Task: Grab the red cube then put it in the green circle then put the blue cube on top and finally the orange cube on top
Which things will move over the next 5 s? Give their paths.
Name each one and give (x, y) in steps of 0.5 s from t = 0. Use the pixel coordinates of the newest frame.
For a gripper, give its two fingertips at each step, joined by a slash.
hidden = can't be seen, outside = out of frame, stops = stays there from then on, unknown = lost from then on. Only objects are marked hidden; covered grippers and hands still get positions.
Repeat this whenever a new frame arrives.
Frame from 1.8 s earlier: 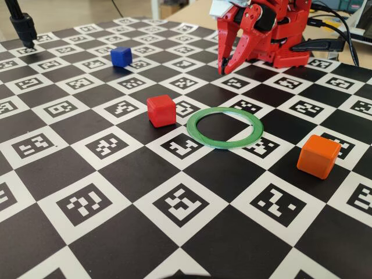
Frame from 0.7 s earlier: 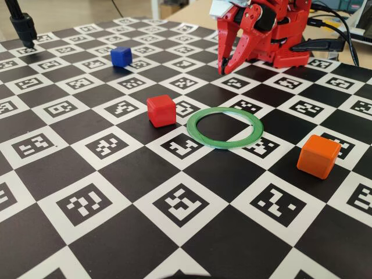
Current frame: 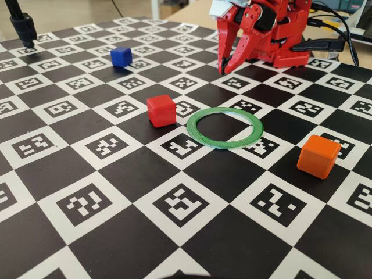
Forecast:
red robot gripper: (226, 74)/(221, 74) (226, 74)/(221, 74) (226, 74)/(221, 74) (229, 74)/(224, 75) (232, 56)/(227, 57) (232, 22)/(228, 24) outside (138, 4)/(201, 13) (124, 25)/(190, 32) (106, 52)/(177, 55) (118, 96)/(181, 88)

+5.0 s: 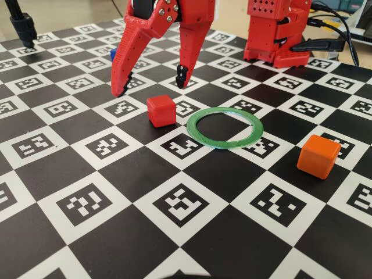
red cube: (162, 111) (162, 111) (162, 111) (162, 111) (162, 111) (162, 111) (162, 111) (162, 111) (164, 111) (164, 111) (156, 84)
red robot gripper: (118, 96)/(181, 88) (123, 121)/(182, 108) (121, 124)/(180, 112) (121, 124)/(181, 112) (121, 124)/(181, 113) (116, 120)/(181, 115) (115, 119)/(181, 117) (121, 121)/(181, 117) (148, 124)/(178, 120) (148, 124)/(178, 120) (139, 98)/(171, 93)

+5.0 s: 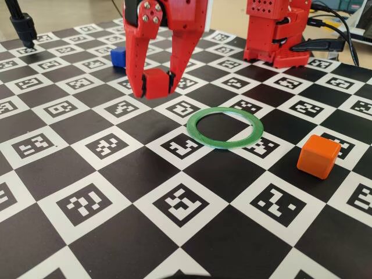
red cube: (156, 84) (178, 44) (208, 24) (236, 6) (243, 11) (242, 27) (238, 51) (235, 76) (230, 96) (224, 98) (232, 101)
red robot gripper: (139, 98)/(171, 93) (163, 60)/(191, 52) (194, 39)/(219, 32) (224, 21)/(245, 14) (230, 26)/(253, 20) (225, 42)/(253, 37) (223, 67)/(249, 60) (221, 92)/(244, 84) (217, 112)/(239, 103) (212, 114)/(234, 106) (221, 118)/(242, 108)

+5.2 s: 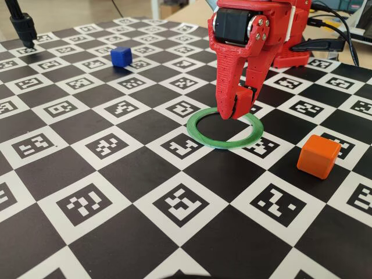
red cube: (238, 102) (234, 105) (231, 112) (230, 116) (228, 115) stops
red robot gripper: (226, 119)/(246, 109) (222, 122)/(243, 112) (219, 128)/(240, 118) (219, 133)/(239, 121) (217, 132)/(238, 121) (216, 132)/(238, 121) (208, 122)/(238, 111) (201, 111)/(238, 101) (193, 101)/(237, 91) (173, 38)/(221, 37) (138, 10)/(186, 10)

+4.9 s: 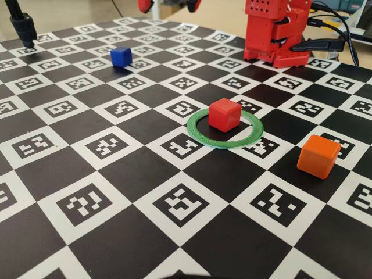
red robot gripper: (144, 12)/(192, 12) (114, 2)/(162, 3) (99, 6)/(145, 7) (84, 11)/(128, 11) (92, 42)/(132, 38) (93, 59)/(133, 55) (95, 64)/(133, 59) (96, 65)/(134, 59) (95, 66)/(134, 60) (99, 67)/(133, 60) (101, 68)/(132, 60)

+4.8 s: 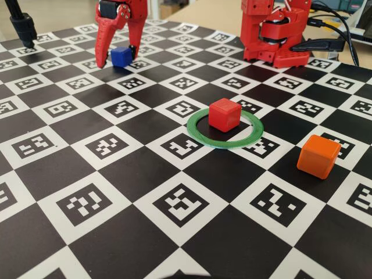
blue cube: (121, 57) (121, 57) (122, 57) (123, 56) (125, 45) (127, 27) hidden hidden (178, 4) (194, 12) (214, 23)
red robot gripper: (101, 68)/(133, 60) (101, 68)/(131, 59) (110, 68)/(130, 59) (116, 67)/(130, 58) (117, 56)/(132, 47) (118, 38)/(134, 29) outside outside (161, 18)/(189, 9) (176, 27)/(206, 19) (194, 39)/(226, 31)

